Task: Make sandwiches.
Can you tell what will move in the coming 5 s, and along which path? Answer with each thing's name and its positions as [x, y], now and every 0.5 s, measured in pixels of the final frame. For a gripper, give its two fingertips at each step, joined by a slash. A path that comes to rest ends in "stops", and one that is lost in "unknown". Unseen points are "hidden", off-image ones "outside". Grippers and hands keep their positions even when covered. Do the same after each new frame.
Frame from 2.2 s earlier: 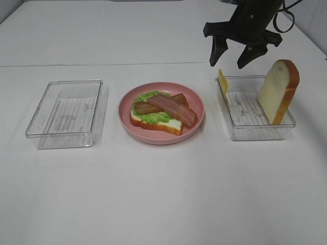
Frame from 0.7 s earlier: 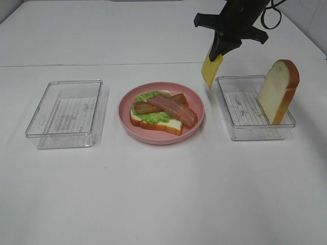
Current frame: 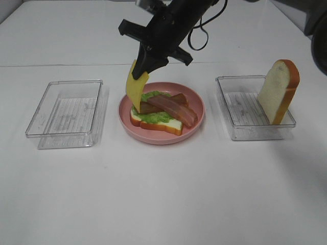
yellow cheese slice: [136, 86] [141, 103] [145, 116] stops
white bread slice: [278, 92] [278, 92] [278, 92] [278, 92] [278, 92] [278, 92] [278, 92] [277, 89] [258, 64] [194, 60] [152, 79]
black robot gripper: [135, 79]/[138, 77] [143, 90]/[157, 90] [153, 89]/[178, 91] [176, 56]/[210, 56] [233, 25]/[270, 24] [263, 47]/[301, 50] [269, 75]/[300, 75] [277, 75]/[292, 72] [260, 48]/[277, 44] [200, 43]/[216, 43] [159, 63]/[173, 67]

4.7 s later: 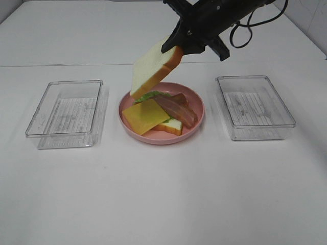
white bread slice: [156, 67] [149, 89] [154, 95] [160, 100] [163, 103] stops
black robot gripper: [162, 52]/[177, 54] [156, 73]/[170, 78] [162, 80]/[183, 88] [169, 86]/[199, 97] [193, 75]/[231, 83] [232, 49]/[278, 49] [281, 86]/[317, 84] outside outside outside outside

